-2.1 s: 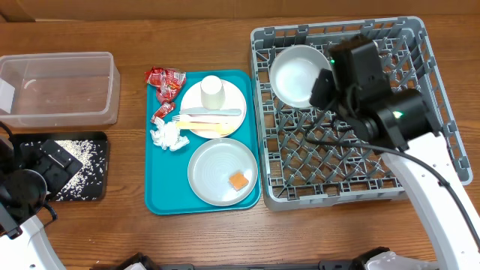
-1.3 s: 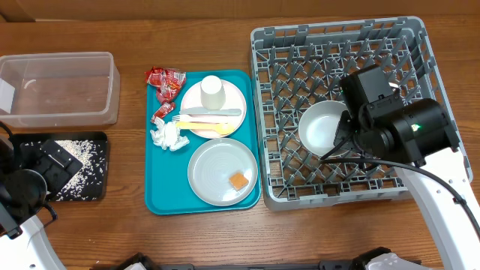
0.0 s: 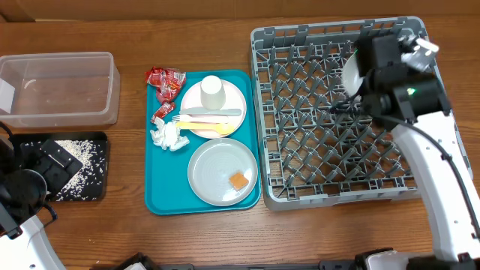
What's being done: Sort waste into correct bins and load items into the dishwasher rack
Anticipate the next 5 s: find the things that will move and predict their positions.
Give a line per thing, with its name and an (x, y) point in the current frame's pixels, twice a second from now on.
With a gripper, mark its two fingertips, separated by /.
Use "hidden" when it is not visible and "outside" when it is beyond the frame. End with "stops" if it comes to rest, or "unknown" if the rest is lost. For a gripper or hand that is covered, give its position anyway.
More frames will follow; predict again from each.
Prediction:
small white bowl: (365, 76) (383, 46) hidden hidden (389, 51) (379, 51) (367, 52) (353, 55) (337, 64) (329, 66) (329, 66)
robot's right gripper: (398, 88)/(398, 88) (409, 54)/(409, 54) (409, 52)/(409, 52) (409, 55)/(409, 55) (405, 60)/(406, 60) (400, 62)/(400, 62) (384, 62)/(386, 62) (365, 69)/(367, 68) (334, 91)/(351, 91) (353, 36)/(361, 39) (342, 49)/(342, 49)

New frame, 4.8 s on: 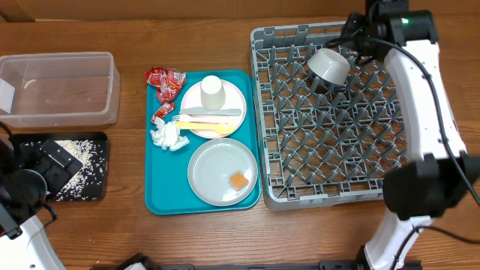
small white bowl: (329, 66) (329, 66) (329, 66) (326, 69) (323, 72) stops
robot's right gripper: (354, 40)/(354, 40) (338, 54)/(338, 54) (339, 55)/(339, 55) (334, 67)/(334, 67) (326, 67)/(326, 67) (321, 68)/(321, 68) (320, 59)/(325, 61) (369, 19)/(409, 41) (414, 46)/(455, 73) (424, 71)/(465, 99) (437, 81)/outside

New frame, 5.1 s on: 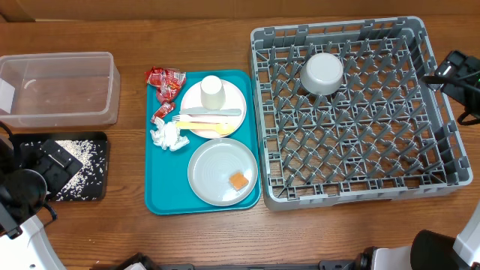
robot's left gripper: (29, 201)/(66, 161) (39, 196)/(72, 155) (86, 181)/(112, 144) (118, 185)/(149, 160) (142, 175)/(182, 160) (164, 175)/(198, 167) (178, 176)/(199, 172) (182, 176)/(204, 174) (191, 178)/(199, 178) (191, 182)/(191, 182) (193, 172)/(194, 172)

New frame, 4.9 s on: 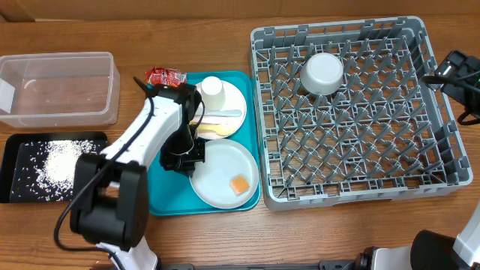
grey plate: (224, 174) (213, 161) (155, 137) (95, 135) (45, 163) (16, 175) (13, 165) (18, 161) (19, 162) (21, 162) (24, 159)
orange food piece: (239, 184) (236, 170) (184, 138) (127, 130) (73, 153) (39, 166) (34, 162) (39, 163) (37, 166) (40, 165) (43, 163)
robot's left gripper: (191, 176)/(191, 176) (181, 167)/(181, 167) (124, 161)/(124, 161) (71, 163)/(71, 163) (16, 204)/(16, 204) outside outside outside outside outside outside

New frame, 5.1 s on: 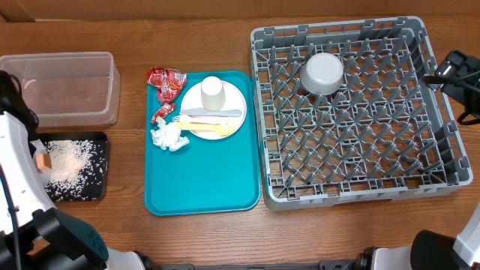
grey plate: (24, 158) (30, 151) (36, 144) (45, 117) (100, 97) (198, 128) (215, 156) (209, 167) (208, 173) stops
orange food piece: (43, 162) (55, 161) (66, 161) (72, 160) (72, 160) hidden (72, 160) (72, 160) (72, 160) hidden hidden
robot's left gripper: outside outside outside outside (74, 115)/(75, 115) (169, 147)/(169, 147) (180, 167)/(180, 167) (171, 177)/(180, 173) (173, 177)/(173, 177) (127, 178)/(170, 164) (68, 191)/(107, 159)

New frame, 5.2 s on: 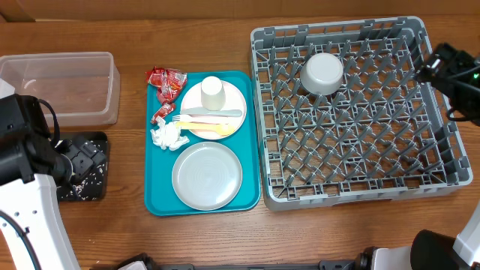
grey plate: (207, 175) (207, 175) (207, 175) (207, 175) (207, 175) (206, 176) (203, 175) (199, 169) (219, 139) (260, 95) (315, 111)
robot's right gripper: (412, 71)/(450, 100) (298, 112)/(337, 116) (230, 151)/(259, 140) (223, 159)/(247, 150) (223, 162)/(243, 154) (229, 161)/(239, 157) (231, 160)/(232, 159) (232, 156)/(232, 156) (254, 122)/(255, 122) (313, 95)/(313, 94) (362, 137)/(363, 137)

